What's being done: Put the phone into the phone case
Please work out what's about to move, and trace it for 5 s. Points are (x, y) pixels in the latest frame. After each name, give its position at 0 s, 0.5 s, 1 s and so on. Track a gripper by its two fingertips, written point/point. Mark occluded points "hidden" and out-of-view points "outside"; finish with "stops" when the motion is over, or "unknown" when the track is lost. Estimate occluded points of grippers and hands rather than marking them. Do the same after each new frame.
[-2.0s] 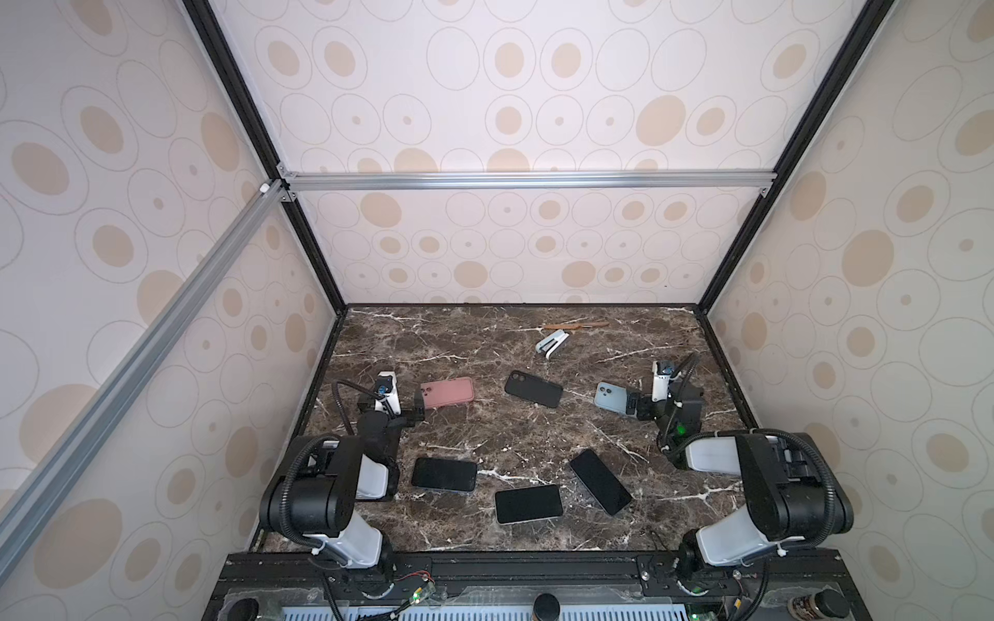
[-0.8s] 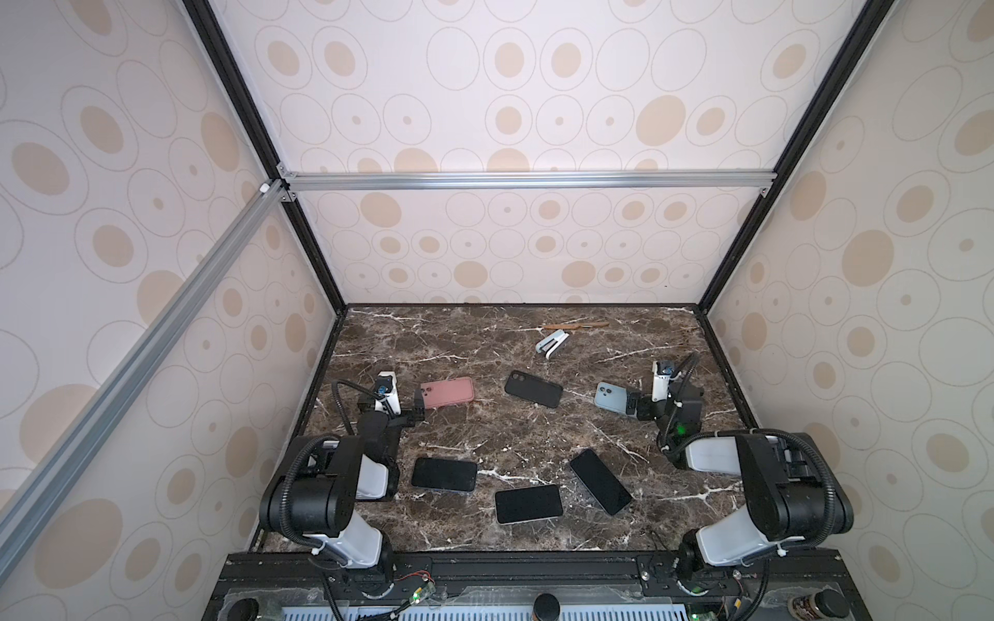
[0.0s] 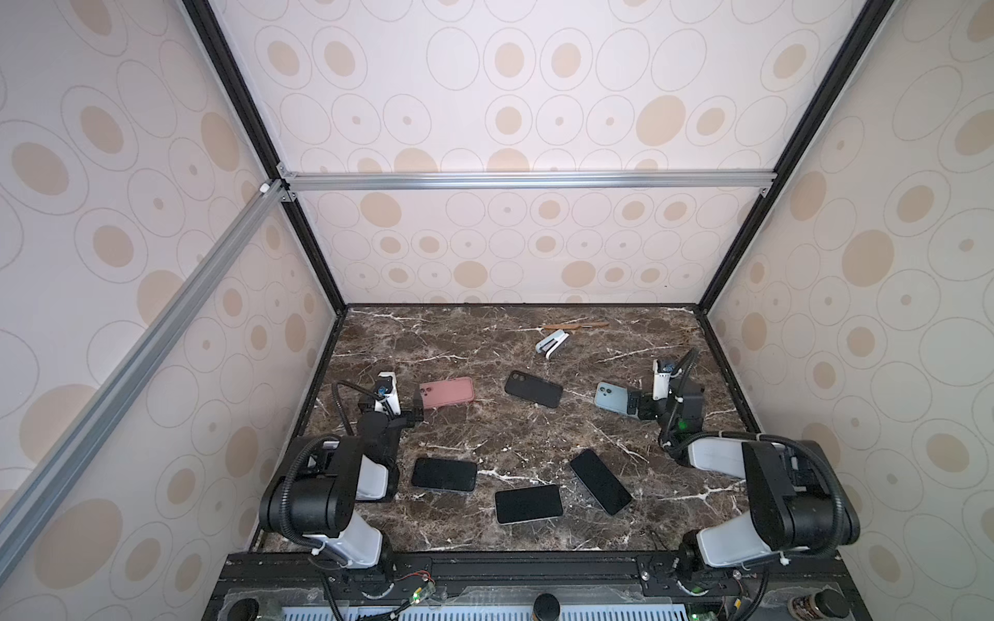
black phone: (444, 474) (444, 474) (444, 474) (444, 474) (444, 474) (444, 474) (450, 471) (464, 463) (473, 441) (476, 429) (474, 425)
robot's left gripper: (380, 385)/(417, 384) (368, 309)/(403, 308) (379, 391)/(412, 389) (359, 398)/(396, 390) (353, 399)/(390, 390) (353, 399)/(390, 390) (350, 401)/(387, 390) (373, 395)/(409, 388) (406, 401)/(436, 396) stops
robot's right gripper: (630, 388)/(666, 387) (546, 359)/(571, 333) (471, 487)/(477, 447) (456, 490)/(467, 455) (459, 497)/(464, 462) (462, 492)/(466, 464) (468, 485)/(473, 457) (484, 478)/(488, 450) (480, 452)/(485, 437) (474, 426)/(487, 399) (461, 430)/(473, 405)

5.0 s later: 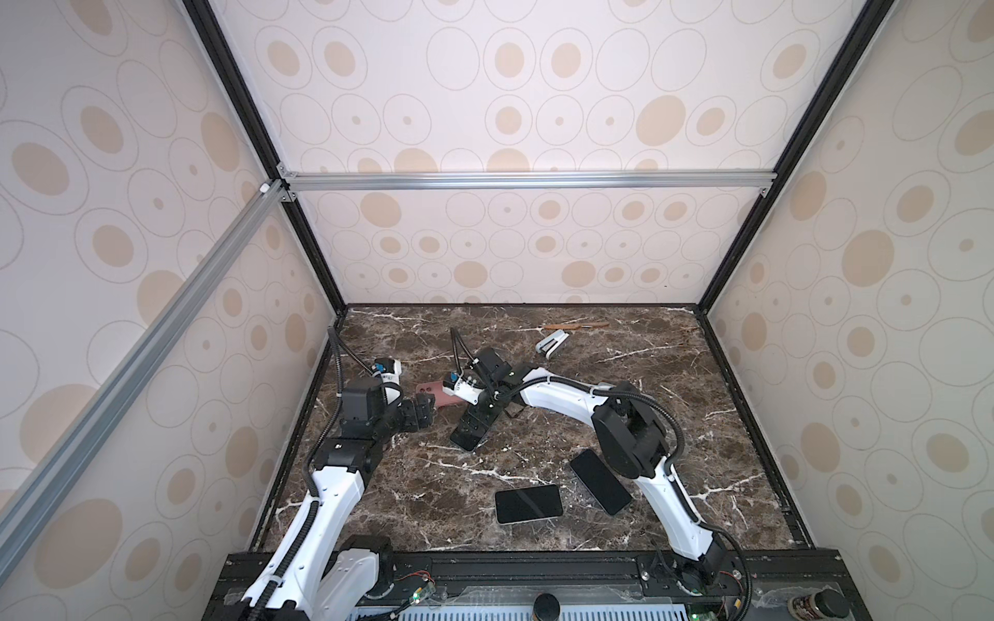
black phone: (474, 425) (474, 425) (474, 425) (477, 429) (483, 438) (492, 457) (495, 461) (498, 460) (499, 453) stops
robot's left gripper: (402, 401)/(433, 397) (401, 399)/(432, 395) (399, 398)/(430, 394) (395, 396)/(427, 392) (394, 396)/(426, 392) (391, 395)/(423, 391) (389, 395)/(421, 390) (387, 394)/(419, 389) (394, 397)/(425, 392) (434, 419)/(456, 414) (455, 434)/(474, 429)
robot's right gripper: (461, 430)/(473, 405) (462, 434)/(473, 411) (472, 442)/(481, 418) (456, 430)/(465, 404) (469, 443)/(477, 419) (491, 472)/(497, 443) (497, 479)/(499, 444) (496, 472)/(496, 445) (494, 466)/(498, 440) (495, 461)/(502, 436) (488, 454)/(497, 429)

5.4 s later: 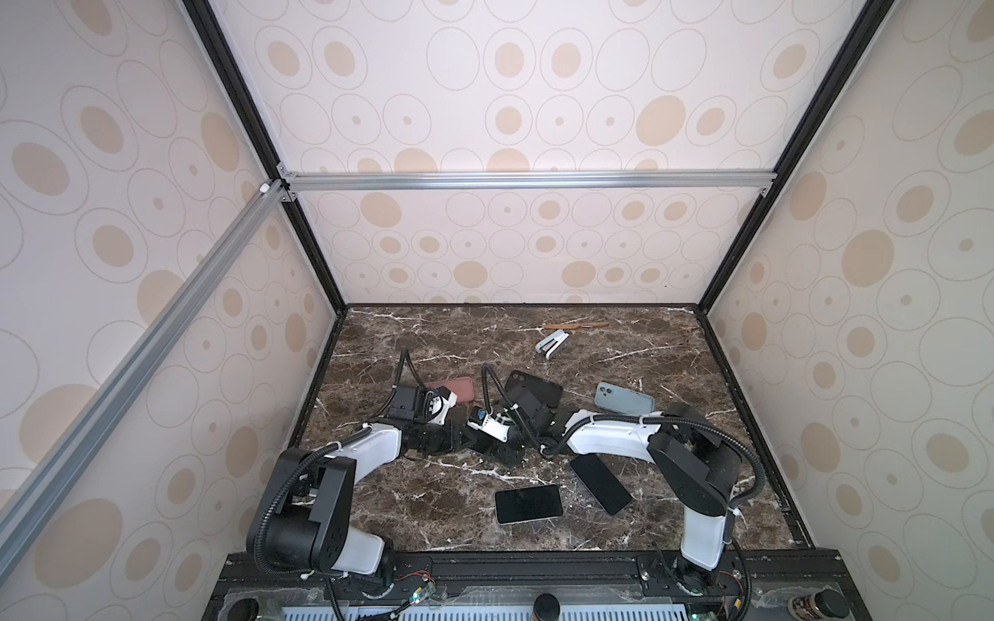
black phone: (492, 446) (490, 438) (478, 382) (475, 338) (479, 331) (479, 332) (477, 332) (494, 324) (523, 325) (533, 340) (540, 348)
robot's left gripper: (471, 442)/(477, 440) (478, 434)/(480, 433) (462, 386)/(463, 386) (449, 350)/(450, 351) (449, 347)/(450, 348) (452, 348)/(453, 350) (441, 346)/(446, 351) (403, 334)/(422, 328) (439, 376)/(453, 372) (463, 389)/(478, 385) (481, 395)/(495, 392)
robot's right gripper: (486, 455)/(495, 431) (484, 454)/(497, 421) (495, 384)/(516, 352) (524, 327)/(529, 307) (514, 336)/(511, 327) (498, 336)/(498, 335) (496, 338)/(495, 337) (504, 324)/(504, 323) (534, 327)/(535, 326) (546, 344)/(548, 344) (548, 353)/(549, 352)

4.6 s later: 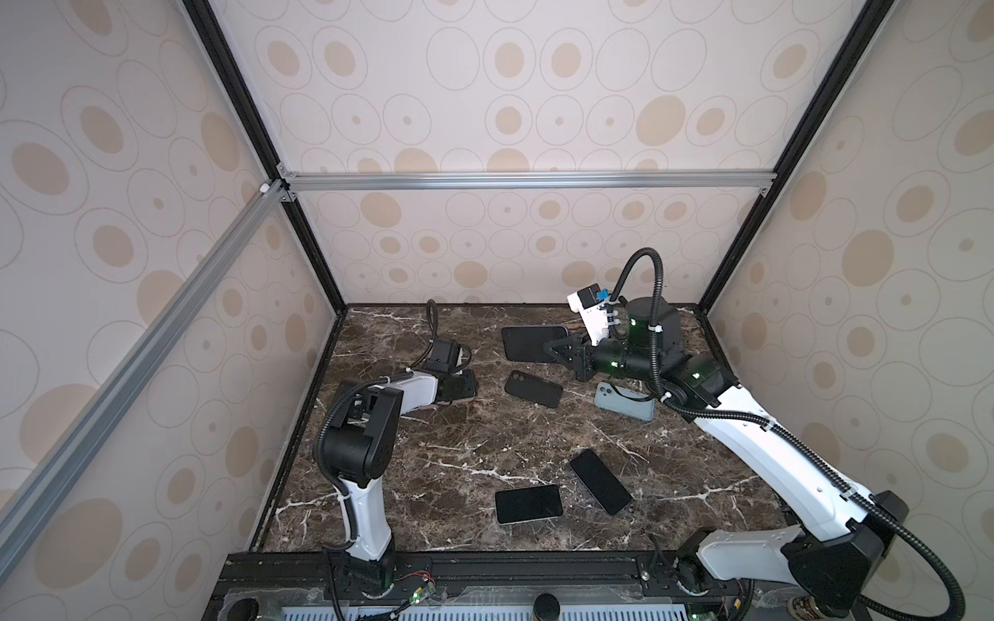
black phone: (534, 343) (541, 350) (549, 360) (552, 378) (531, 415) (526, 422) (523, 426) (519, 428) (512, 431) (507, 429) (501, 430)
pink phone case: (446, 393) hidden hidden (491, 432) (492, 431) (497, 430) stops
robot's left gripper: (466, 388)/(480, 384) (485, 400)/(499, 398) (510, 438)/(523, 433) (493, 394)/(508, 389) (458, 413)/(473, 407) (465, 432)/(478, 427) (474, 448)/(486, 444) (467, 436)/(481, 431) (472, 449)/(484, 444) (473, 449)/(485, 443) (474, 442)/(487, 436)
robot's right gripper: (546, 345)/(547, 344) (550, 354)/(551, 353) (563, 356)/(564, 356) (574, 362)/(575, 362) (527, 422)/(528, 422) (521, 426)/(523, 427) (527, 428)/(528, 428) (525, 431)/(526, 431) (518, 431)/(519, 432) (514, 431)/(515, 431) (509, 431)/(510, 431)

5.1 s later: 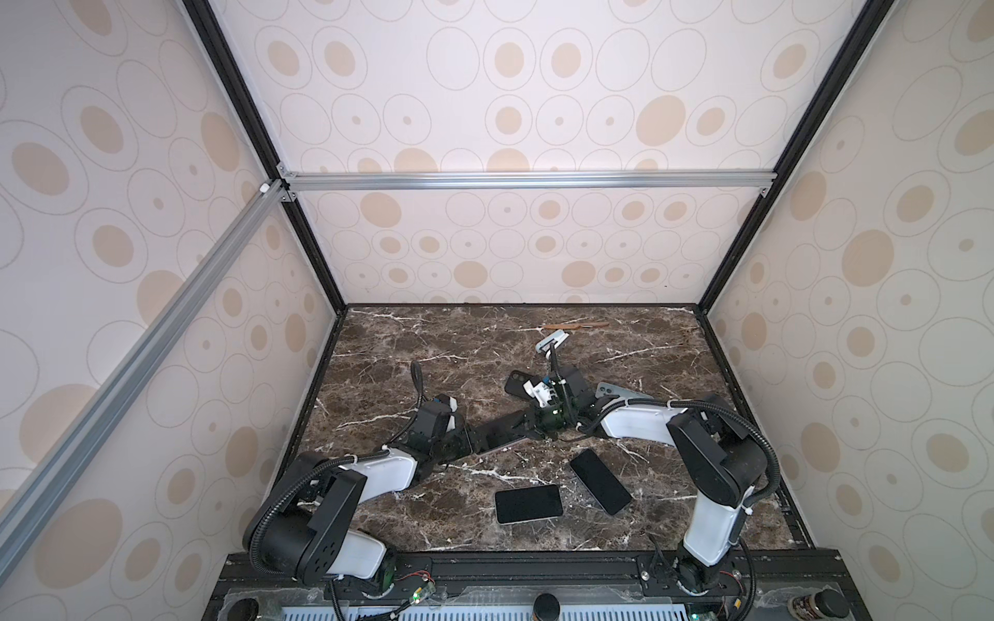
robot's left gripper: (473, 441)/(486, 435) (476, 436)/(488, 431) (473, 442)/(485, 436) (469, 444)/(482, 438) (468, 444)/(480, 439) (469, 444)/(480, 441) (476, 444)/(482, 441) (477, 445)/(481, 443) (474, 451)/(479, 448) stops
robot's right gripper: (509, 431)/(510, 432) (508, 432)/(509, 433) (511, 438)/(516, 440) (518, 445)/(530, 449) (522, 445)/(537, 448) (528, 442)/(540, 443) (531, 449)/(537, 449) (531, 452)/(536, 452) stops

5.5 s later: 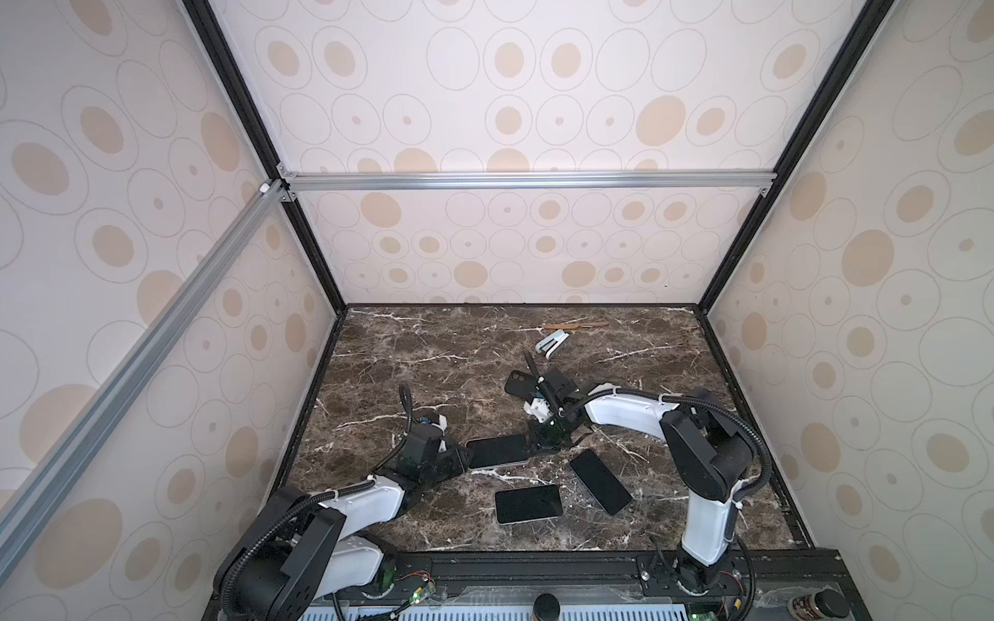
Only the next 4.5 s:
robot's right gripper: (528, 459)/(530, 459) (528, 460)/(531, 460) (528, 461)/(531, 460) (530, 461)/(531, 461) (528, 458)/(533, 456) (535, 449)/(541, 447) (528, 439)/(532, 438) stops

